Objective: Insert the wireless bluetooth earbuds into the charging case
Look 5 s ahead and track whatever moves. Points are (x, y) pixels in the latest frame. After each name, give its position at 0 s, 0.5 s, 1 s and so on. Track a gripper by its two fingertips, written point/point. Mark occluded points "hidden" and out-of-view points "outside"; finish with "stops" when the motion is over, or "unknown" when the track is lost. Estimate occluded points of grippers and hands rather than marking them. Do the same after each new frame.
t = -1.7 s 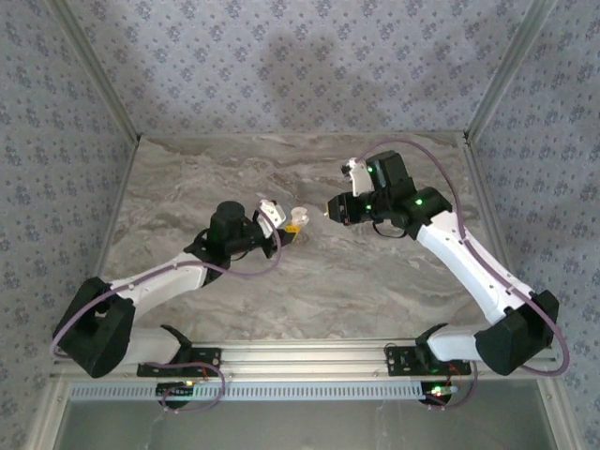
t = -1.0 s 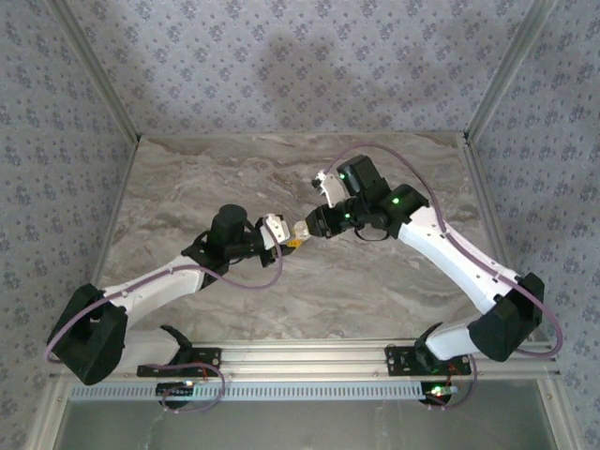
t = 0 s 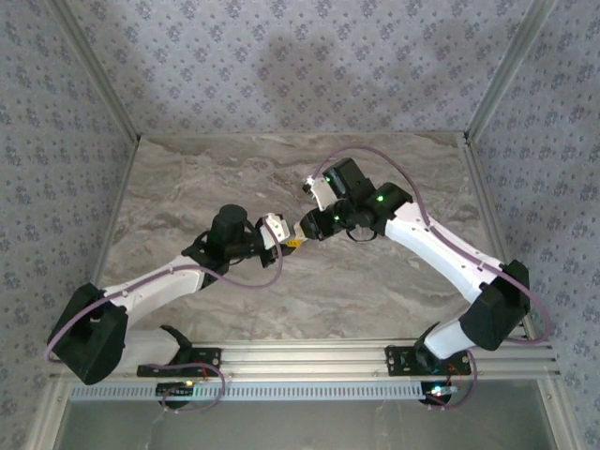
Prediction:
white charging case: (301, 231) (301, 229) (301, 226) (302, 223) (302, 219) (302, 215) (303, 212) (303, 210) (303, 208) (300, 217) (297, 230)
robot's left gripper: (298, 236)/(300, 241) (299, 234)/(300, 239) (299, 232)/(301, 237) (300, 229)/(302, 233) (301, 224)/(304, 229) (305, 219)/(307, 223) (305, 217)/(307, 221) (305, 216)/(307, 220) (303, 214)/(306, 218) (299, 219)/(301, 223) (294, 237)/(296, 242)
robot's right gripper: (303, 230)/(308, 228) (303, 227)/(308, 225) (304, 226)/(309, 224) (303, 224)/(307, 222) (306, 212)/(311, 210) (306, 207)/(310, 205) (305, 203)/(310, 201) (304, 205)/(308, 203) (306, 212)/(310, 210) (323, 218)/(328, 216) (337, 263)/(343, 263)

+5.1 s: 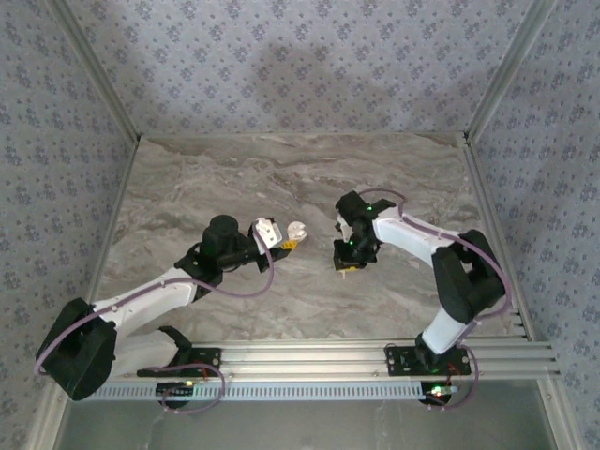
white charging case: (296, 233) (296, 233) (295, 233) (295, 234) (296, 234) (297, 233) (298, 232) (300, 225) (303, 218) (305, 212) (305, 211)
white earbud: (344, 275) (346, 279) (348, 282) (348, 281) (347, 276) (343, 264) (340, 252) hidden hidden hidden hidden
robot's left gripper: (293, 237)/(295, 242) (292, 237)/(294, 242) (291, 238)/(294, 243) (291, 239)/(293, 244) (291, 239)/(293, 244) (291, 239)/(293, 244) (294, 237)/(296, 241) (303, 220)/(305, 225) stops
robot's right gripper: (340, 269)/(346, 269) (344, 277)/(354, 277) (343, 269)/(354, 269) (343, 276)/(353, 276) (342, 279)/(351, 279) (345, 280)/(351, 280) (337, 245)/(342, 245) (316, 204)/(321, 203) (307, 209)/(312, 207) stops

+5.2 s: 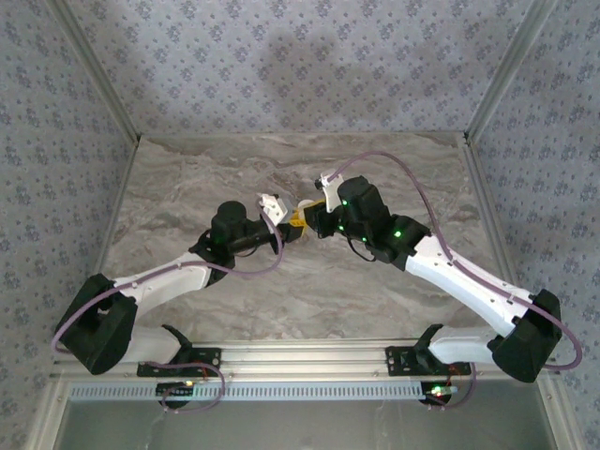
white charging case: (306, 210) (306, 209) (306, 209) (306, 208) (306, 208) (306, 208) (306, 209) (307, 211) (307, 212) (308, 218) (309, 225)
robot's left gripper: (305, 216)/(308, 220) (305, 216)/(308, 220) (305, 215)/(307, 219) (305, 215)/(307, 219) (304, 214)/(307, 218) (304, 214)/(307, 219) (304, 214)/(307, 219) (304, 214)/(307, 219) (305, 216)/(307, 220) (306, 226)/(307, 231) (305, 228)/(306, 233)
robot's right gripper: (306, 209)/(311, 207) (306, 216)/(310, 213) (301, 215)/(316, 208) (312, 212)/(321, 212) (312, 211)/(322, 212) (310, 213)/(315, 213) (306, 215)/(311, 216) (301, 212)/(306, 212) (308, 213)/(317, 213) (322, 226)/(333, 202) (311, 245)/(312, 215)

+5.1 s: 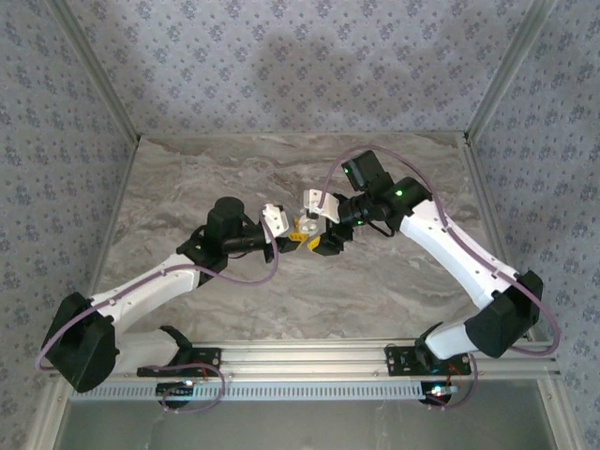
white charging case: (309, 226) (319, 217) (328, 207) (339, 201) (342, 218) (360, 226) (361, 233) (359, 236) stops
robot's left gripper: (304, 229)/(306, 234) (306, 228)/(307, 233) (314, 218)/(316, 222) (337, 205)/(341, 206) (339, 226)/(343, 224) (361, 232)/(364, 230) (360, 238)/(364, 236) (349, 241)/(361, 236) (305, 211)/(319, 208) (234, 234)/(249, 232) (224, 245)/(240, 247)
robot's right gripper: (309, 246)/(310, 217) (320, 248)/(319, 227) (332, 216)/(344, 204) (360, 195)/(375, 197) (378, 208)/(393, 213) (379, 209)/(393, 215) (380, 208)/(394, 215) (381, 208)/(395, 215) (358, 206)/(373, 212) (337, 212)/(352, 217) (332, 213)/(347, 217)

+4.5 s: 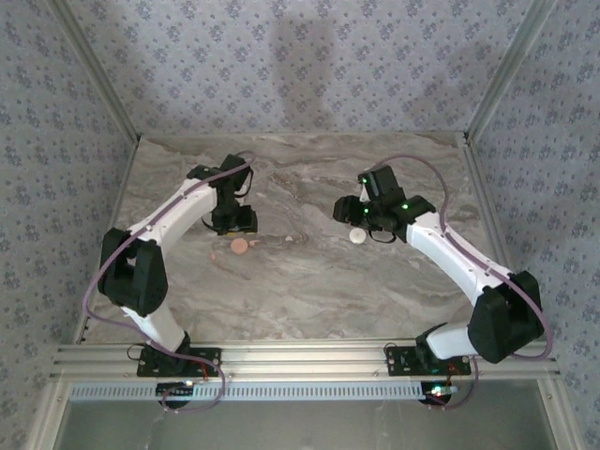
pink charging case: (239, 246) (238, 246) (237, 246) (236, 247) (237, 243) (247, 232) (254, 237) (261, 242) (266, 243) (272, 239) (293, 239)
robot's left gripper: (234, 233)/(250, 232) (224, 244)/(240, 247) (224, 246)/(243, 249) (227, 248)/(246, 252) (230, 247)/(244, 249) (241, 235)/(253, 242) (257, 237)/(264, 250) (262, 238)/(268, 252) (262, 233)/(269, 248) (263, 229)/(271, 246) (271, 228)/(274, 247)
robot's right gripper: (337, 212)/(353, 217) (332, 213)/(348, 217) (331, 214)/(347, 217) (331, 211)/(347, 215) (330, 211)/(346, 215) (315, 217)/(328, 219) (282, 233)/(291, 233) (265, 236)/(276, 235) (264, 239)/(273, 237) (268, 237)/(273, 236) (299, 246)/(301, 240)

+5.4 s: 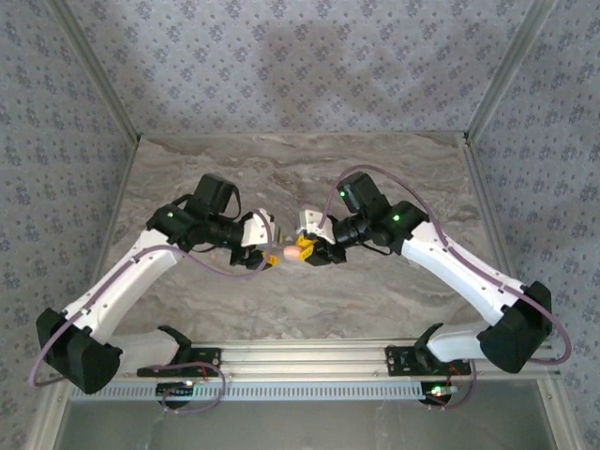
pink charging case: (293, 252) (293, 253) (292, 254) (296, 250) (299, 246) (298, 245) (296, 246) (294, 247) (292, 247) (285, 238) (277, 228)
robot's left gripper: (281, 242)/(279, 261) (285, 250)/(283, 262) (287, 253)/(286, 258) (293, 245)/(293, 249) (294, 242)/(293, 253) (292, 241)/(290, 255) (292, 244)/(291, 257) (291, 246)/(290, 259) (291, 248)/(290, 255) (291, 249)/(290, 255) (286, 243)/(286, 249)
robot's right gripper: (299, 258)/(298, 250) (296, 260)/(295, 252) (305, 266)/(305, 245) (302, 255)/(305, 234) (303, 249)/(303, 243) (301, 253)/(301, 247) (298, 251)/(298, 245) (297, 251)/(296, 244) (295, 252)/(295, 243) (299, 246)/(301, 230) (302, 234)/(306, 217)

